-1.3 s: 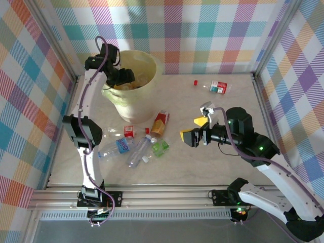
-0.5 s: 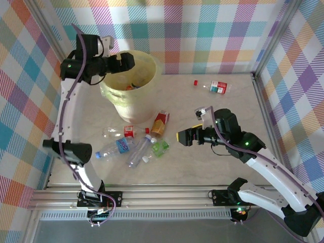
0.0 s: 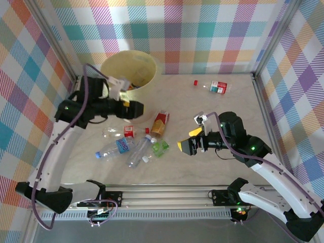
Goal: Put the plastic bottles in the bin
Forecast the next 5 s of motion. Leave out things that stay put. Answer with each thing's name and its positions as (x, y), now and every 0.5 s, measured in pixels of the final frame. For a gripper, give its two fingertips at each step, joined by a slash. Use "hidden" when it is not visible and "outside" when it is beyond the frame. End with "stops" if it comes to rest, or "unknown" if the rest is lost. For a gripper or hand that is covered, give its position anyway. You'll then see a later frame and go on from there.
green-label bottle: (158, 149) (158, 149) (158, 149) (158, 149) (162, 147) (166, 145) (177, 107) (149, 62) (138, 63) (129, 66) (129, 75)
robot's left gripper: (130, 105)/(144, 108) (145, 135)/(160, 144) (153, 146)/(164, 156) (154, 145)/(165, 155) (156, 148)/(164, 155) (163, 143)/(171, 148) (174, 108)/(181, 110) (147, 63)/(154, 61) (128, 56)/(136, 54) (123, 67)/(132, 66) (118, 74)/(130, 73)
robot's right gripper: (179, 143)/(189, 134) (183, 152)/(192, 142) (190, 157)/(200, 146) (191, 155)/(202, 144) (195, 151)/(208, 140) (198, 149)/(211, 138) (195, 141)/(207, 129) (194, 137)/(206, 125) (194, 136)/(206, 125) (192, 135)/(205, 125) (190, 135)/(204, 127)

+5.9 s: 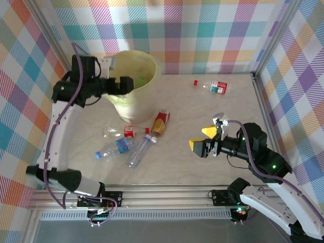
clear unlabelled bottle: (139, 152) (139, 152) (139, 152) (139, 152) (139, 152) (140, 151) (143, 148) (155, 132) (160, 92) (144, 67) (141, 64)
robot's left gripper: (114, 84)/(131, 84) (119, 133)/(137, 134) (126, 147)/(143, 151) (131, 150)/(145, 153) (134, 151)/(145, 154) (136, 151)/(144, 153) (137, 148)/(146, 150) (151, 134)/(161, 135) (161, 93)/(170, 94) (137, 66)/(147, 64) (136, 62)/(146, 62)
robot's right gripper: (190, 140)/(201, 130) (189, 151)/(198, 139) (190, 152)/(199, 140) (189, 152)/(198, 140) (189, 152)/(199, 140) (189, 151)/(199, 140) (190, 152)/(200, 140) (194, 141)/(208, 132) (194, 135)/(209, 127) (191, 130)/(205, 120) (193, 130)/(208, 120)

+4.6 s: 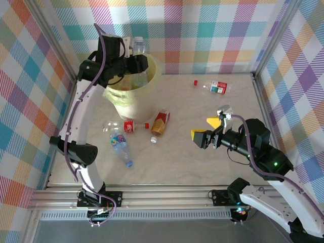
clear unlabelled bottle: (140, 63) (141, 64) (141, 72) (143, 78) stops
blue-capped bottle: (120, 148) (120, 148) (120, 148) (120, 148) (120, 148) (120, 148) (120, 148) (121, 148) (122, 148) (123, 147) (118, 136)
robot's left gripper: (135, 64)/(145, 62) (136, 65)/(146, 65) (137, 74)/(147, 75) (134, 75)/(148, 76) (123, 71)/(142, 71) (103, 119)/(123, 113) (105, 152)/(123, 143) (113, 153)/(128, 145) (117, 153)/(129, 145) (117, 152)/(128, 146) (111, 139)/(123, 134)
robot's right gripper: (192, 129)/(206, 120) (193, 130)/(208, 120) (193, 131)/(208, 121) (192, 133)/(207, 123) (190, 137)/(204, 127) (186, 142)/(198, 130) (185, 143)/(195, 131) (186, 145)/(196, 133) stops

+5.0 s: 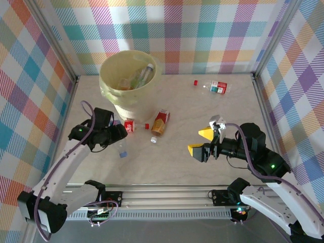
blue-capped bottle: (118, 136) (111, 110) (118, 79) (125, 59) (130, 63) (128, 70) (125, 73) stops
robot's left gripper: (111, 139)/(123, 133) (106, 115)/(118, 112) (111, 77)/(124, 77) (117, 58)/(132, 61) (121, 64)/(134, 69) (118, 67)/(132, 72) (118, 68)/(135, 73) (107, 66)/(128, 65) (101, 118)/(120, 110) (109, 137)/(122, 123) (117, 137)/(123, 122)

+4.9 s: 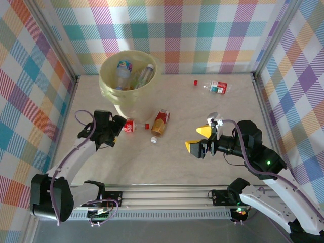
red-label cola bottle: (125, 127) (124, 127) (123, 128) (118, 127) (109, 124) (98, 116) (84, 71) (100, 50) (115, 58) (131, 66) (131, 76)
robot's left gripper: (116, 137)/(123, 123) (119, 135)/(124, 122) (121, 134)/(125, 122) (118, 134)/(121, 125) (107, 134)/(112, 126) (93, 116)/(99, 109) (78, 72)/(87, 66) (95, 47)/(106, 45) (127, 51)/(139, 56) (130, 59)/(141, 65) (126, 60)/(144, 68)

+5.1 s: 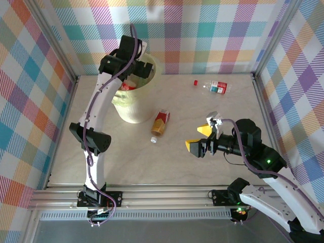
red and gold tea bottle: (159, 125) (159, 125) (159, 125) (159, 125) (159, 125) (159, 125) (160, 125) (165, 128) (178, 112) (160, 82) (135, 57)
robot's left gripper: (126, 59)/(145, 67) (127, 58)/(146, 63) (136, 91)/(155, 98) (145, 118)/(164, 123) (153, 124)/(169, 131) (153, 119)/(168, 124) (154, 121)/(167, 126) (160, 126)/(169, 130) (174, 112)/(184, 116) (169, 74)/(179, 77) (120, 53)/(131, 52)
robot's right gripper: (186, 141)/(197, 129) (186, 142)/(197, 130) (188, 142)/(199, 130) (187, 141)/(199, 131) (189, 142)/(201, 132) (190, 143)/(202, 133) (190, 143)/(202, 133) (192, 145)/(204, 136) (194, 143)/(207, 134) (195, 135)/(207, 124) (195, 135)/(208, 124)

